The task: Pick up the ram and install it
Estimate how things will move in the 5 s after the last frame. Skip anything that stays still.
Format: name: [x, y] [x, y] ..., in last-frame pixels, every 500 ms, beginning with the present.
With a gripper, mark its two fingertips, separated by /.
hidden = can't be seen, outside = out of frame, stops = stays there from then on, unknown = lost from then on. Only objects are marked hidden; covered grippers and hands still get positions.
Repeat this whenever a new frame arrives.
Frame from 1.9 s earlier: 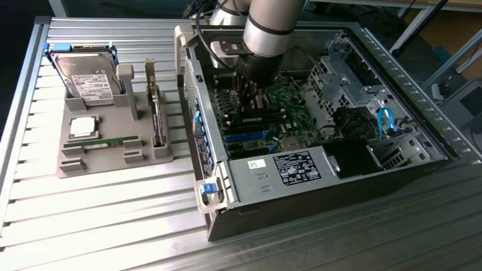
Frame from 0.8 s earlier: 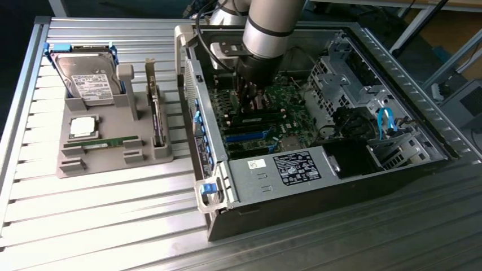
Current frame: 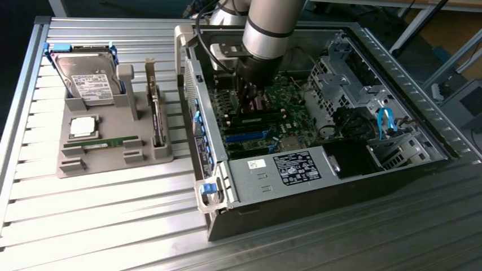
black robot gripper: [237, 117]/[239, 116] [237, 117]/[239, 116] [237, 118]/[239, 116] [237, 118]/[239, 117] [237, 118]/[239, 117] [237, 118]/[239, 117] [237, 118]/[239, 117] [238, 117]/[239, 115] [238, 113]/[240, 112] [240, 107]/[241, 105] [241, 102]/[242, 100]

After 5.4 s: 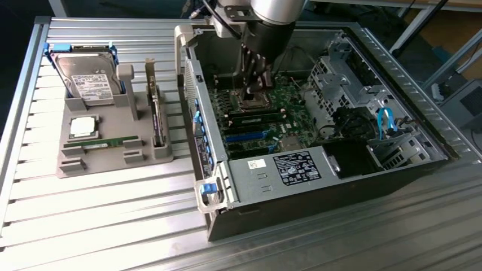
black robot gripper: [242, 99]/[243, 97] [243, 96]/[244, 94] [244, 93]/[245, 92] [245, 91]/[246, 89] [246, 89]/[247, 88] [246, 89]/[248, 87] [252, 88]/[254, 87] [260, 88]/[261, 86] [267, 88]/[269, 86] stops

